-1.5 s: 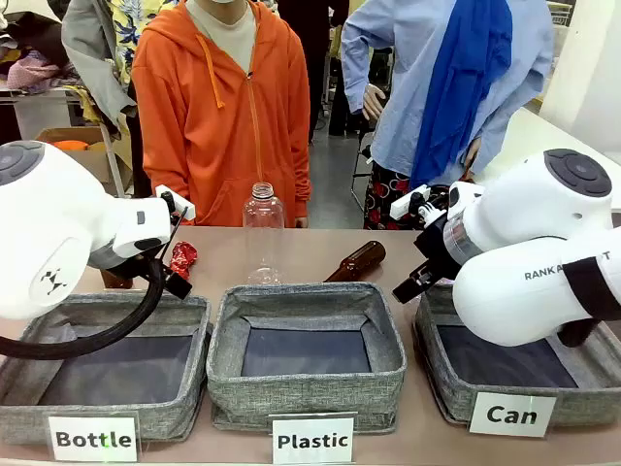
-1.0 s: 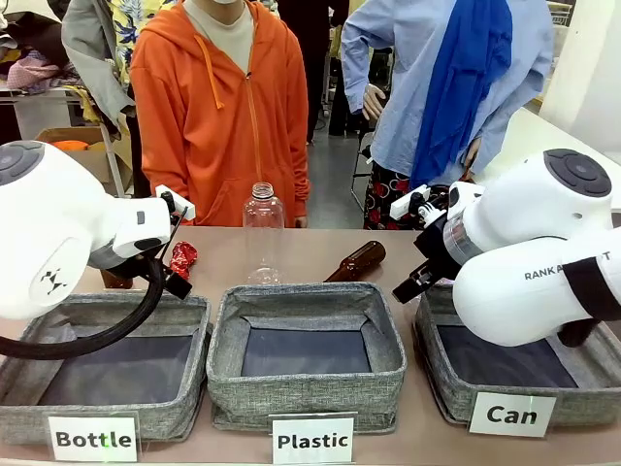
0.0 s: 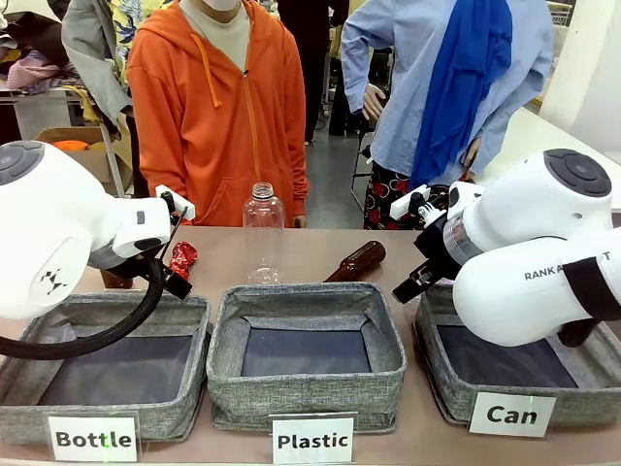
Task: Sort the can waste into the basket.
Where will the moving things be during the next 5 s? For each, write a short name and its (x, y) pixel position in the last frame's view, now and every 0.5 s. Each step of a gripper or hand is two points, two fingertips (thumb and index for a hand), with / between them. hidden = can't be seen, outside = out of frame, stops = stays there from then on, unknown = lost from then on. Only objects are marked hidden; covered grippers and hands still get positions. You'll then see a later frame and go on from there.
small plastic bottle with blue cap: (448, 292) (448, 292) (448, 292) (448, 292) (448, 292) (448, 292) (448, 292) (448, 292) (448, 291) (446, 290) (439, 282)
hand on the right: (295, 227)/(301, 234) (295, 227)/(301, 234) (295, 226)/(301, 233) (295, 226)/(301, 233) (297, 226)/(302, 233) (300, 225)/(306, 232) (308, 224)/(314, 230) (320, 222)/(327, 229) (346, 238)/(357, 243) (381, 264)/(398, 268) (402, 275)/(419, 280)
robot's left gripper: (185, 295)/(151, 272) (203, 288)/(170, 267) (158, 270)/(151, 264) outside outside outside outside (15, 158)/(4, 188) (142, 216)/(106, 216) (168, 226)/(125, 221) (177, 232)/(134, 227)
robot's right gripper: (428, 271)/(396, 295) (422, 264)/(389, 286) (455, 255)/(436, 246) (612, 265)/(619, 227) outside outside outside stops

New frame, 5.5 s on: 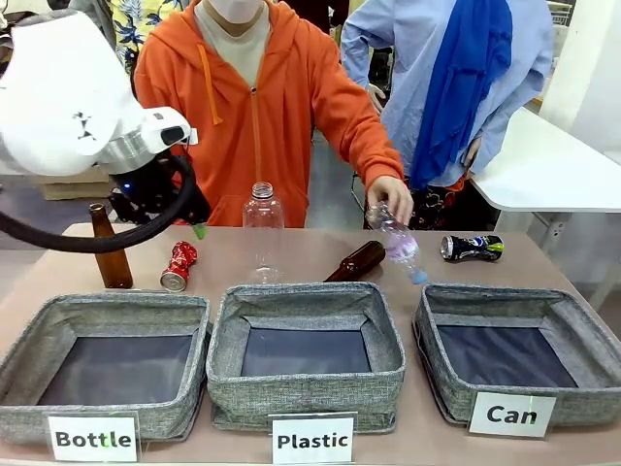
crushed red can: (179, 266) (179, 266) (179, 266) (178, 266) (176, 266) (173, 267) (175, 266) (181, 261) (181, 254) (158, 203) (62, 258)
dark brown glass bottle: (355, 265) (355, 265) (355, 265) (355, 265) (355, 265) (355, 265) (355, 265) (355, 265) (355, 265) (349, 263) (301, 204)
small plastic bottle with blue cap: (397, 243) (337, 291) (305, 348) (288, 377) stops
hand on the left: outside outside outside outside outside outside outside outside outside (213, 229)/(210, 238) (251, 198)/(252, 210)
hand on the right: (373, 210)/(392, 217) (321, 246)/(335, 258) (319, 243)/(331, 250) (345, 186)/(354, 187) outside (305, 228)/(310, 234) (307, 230)/(312, 237) (320, 232)/(328, 236) (349, 231)/(364, 229) (347, 252)/(369, 264) (304, 201)/(314, 219)
robot's left gripper: (201, 236)/(157, 233) (213, 241)/(170, 245) (215, 257)/(173, 263) (207, 259)/(167, 267) (207, 263)/(167, 269) (199, 269)/(158, 272) (188, 273)/(177, 274) (189, 272)/(179, 272) (189, 265)/(179, 265) (172, 213)/(161, 211) (52, 294)/(54, 285)

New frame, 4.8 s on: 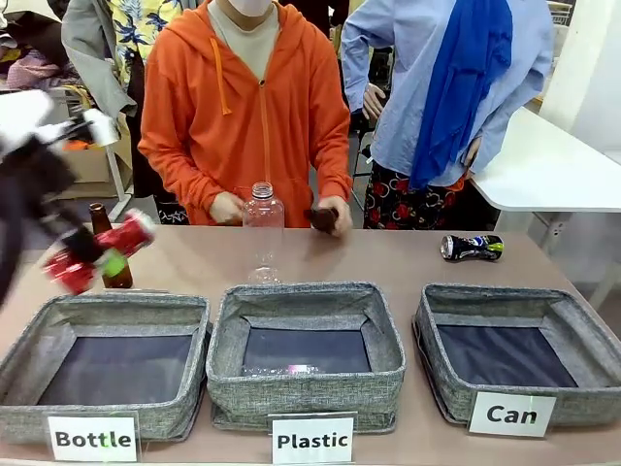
crushed red can: (99, 251) (6, 269) (6, 269) (6, 269) hidden hidden hidden hidden hidden (376, 265) (531, 280)
dark brown glass bottle: (322, 218) (270, 183) (243, 170) (163, 225) (159, 281) (154, 338) (165, 361) (172, 361) stops
hand on the left: (245, 207)/(244, 217) (260, 185)/(264, 199) (249, 185)/(249, 194) (180, 210)/(152, 236) (164, 254)/(133, 279) (149, 298)/(113, 322) (219, 222)/(209, 240) (269, 161)/(277, 173) (268, 167)/(276, 176) (257, 176)/(262, 184) (200, 184)/(198, 192)
hand on the right: (320, 214)/(336, 233) (280, 182)/(280, 199) (273, 187)/(274, 198) (277, 191)/(278, 198) (277, 191)/(278, 198) (277, 191)/(278, 199) (277, 191)/(278, 201) (276, 191)/(279, 205) (276, 192)/(281, 207) (276, 192)/(281, 208) outside
robot's left gripper: (129, 260)/(123, 254) (18, 299)/(23, 288) (18, 299)/(23, 288) outside outside outside outside outside (135, 233)/(138, 224) (401, 292)/(398, 280) (545, 303)/(542, 291)

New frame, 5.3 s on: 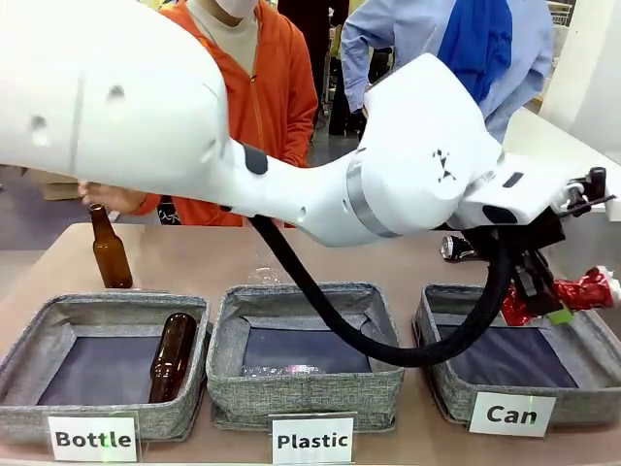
crushed red can: (560, 296) (547, 284) (543, 276) (537, 255) (505, 347) (497, 370) stops
brown glass bottle: (111, 250) (111, 250) (93, 226) (102, 307) (113, 348) (116, 354) stops
hand on the left: (101, 187)/(80, 191) (129, 267)/(94, 259) (117, 224)/(75, 235) (126, 299)/(80, 320) (125, 328)/(91, 352) (182, 269)/(166, 286) (253, 189)/(258, 200) (253, 189)/(259, 200) (252, 192)/(258, 203) (257, 208)/(247, 222) (271, 226)/(245, 246)
hand on the right: outside outside outside outside outside outside (268, 198)/(269, 213) (270, 196)/(271, 212) (266, 196)/(268, 212) (263, 191)/(265, 205) (257, 188)/(264, 202)
robot's left gripper: (569, 318)/(566, 305) (553, 303)/(550, 290) (559, 308)/(552, 283) (558, 306)/(544, 259) (551, 307)/(536, 260) (528, 320)/(515, 277) (511, 252)/(477, 240) (257, 149)/(260, 176) (37, 209)/(56, 244) outside/(15, 251) outside/(19, 247)
robot's right gripper: outside outside outside outside outside outside outside outside (565, 266)/(563, 194) (533, 269)/(527, 202) (539, 267)/(533, 199)

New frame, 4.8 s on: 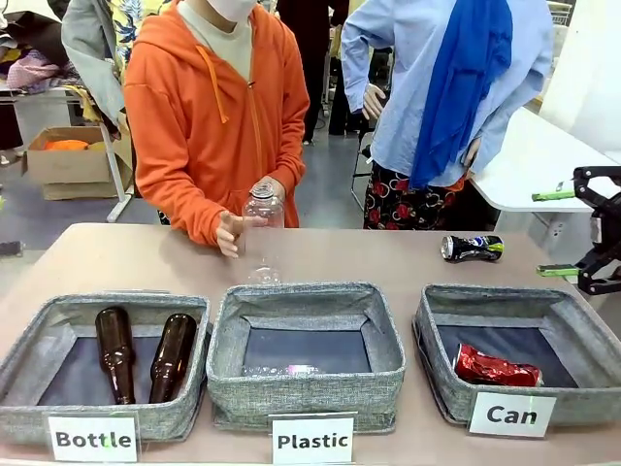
large clear plastic bottle: (264, 237) (266, 239) (284, 276) (301, 313) (310, 337) stops
hand on the left: (266, 221)/(236, 240) (279, 233)/(258, 255) (284, 265)/(282, 287) (289, 296)/(305, 318) (288, 289)/(308, 311) (279, 241)/(292, 258) (270, 193)/(277, 205) (271, 193)/(278, 206) (271, 196)/(278, 210) outside outside
hand on the right: (258, 187)/(263, 202) (256, 189)/(265, 201) (256, 191)/(260, 203) (255, 193)/(256, 205) (254, 193)/(254, 206) (251, 191)/(252, 205) (247, 189)/(250, 204) (248, 189)/(251, 204) (251, 191)/(253, 207) (299, 229)/(306, 235) (305, 227)/(309, 234)
robot's right gripper: (539, 267)/(534, 199) (539, 268)/(533, 199) (564, 260)/(528, 212) (605, 227)/(556, 196) (601, 227)/(552, 199) (547, 207)/(503, 207) (502, 201)/(485, 217) (495, 219)/(515, 238) (494, 220)/(514, 239) (483, 218)/(501, 239) (467, 230)/(479, 252)

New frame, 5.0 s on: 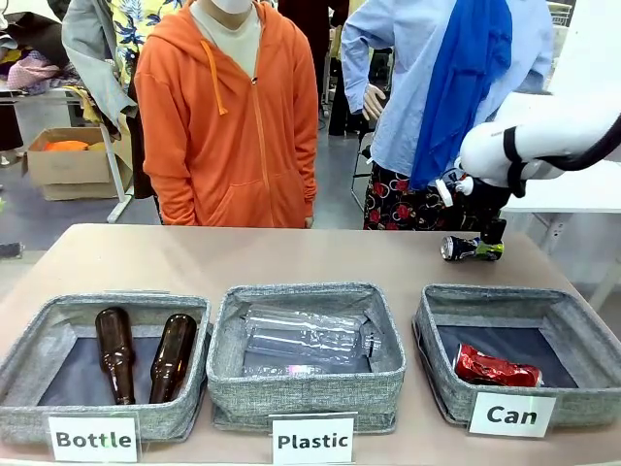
crushed black can: (473, 249) (473, 249) (473, 249) (473, 250) (482, 229) (540, 222) (586, 295) (578, 293) (541, 353) stops
robot's right gripper: (467, 230)/(479, 252) (465, 243)/(478, 262) (467, 250)/(476, 262) (468, 254)/(474, 261) (476, 236)/(481, 243) (530, 227)/(537, 233) (583, 301)/(593, 312) (573, 300)/(585, 314) (571, 289)/(590, 311) (570, 281)/(596, 308) (528, 241)/(543, 260)

